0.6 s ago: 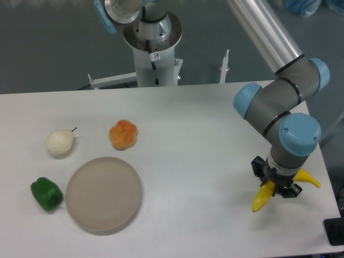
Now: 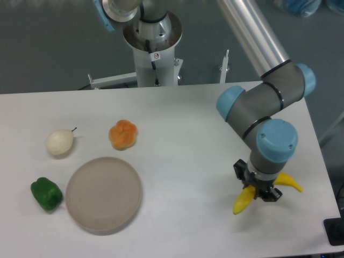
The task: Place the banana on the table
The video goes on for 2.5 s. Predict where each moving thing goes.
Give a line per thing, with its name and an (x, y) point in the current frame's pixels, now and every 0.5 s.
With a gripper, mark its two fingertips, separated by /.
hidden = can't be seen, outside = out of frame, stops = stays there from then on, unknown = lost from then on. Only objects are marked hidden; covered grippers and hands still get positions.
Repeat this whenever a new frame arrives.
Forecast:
yellow banana: (264, 187) (235, 189) (197, 193) (182, 191) stops
gripper: (252, 192)/(252, 192) (225, 194)/(225, 194) (184, 198)/(184, 197) (176, 198)/(168, 187) (182, 207)/(165, 183) (234, 206)/(212, 183)

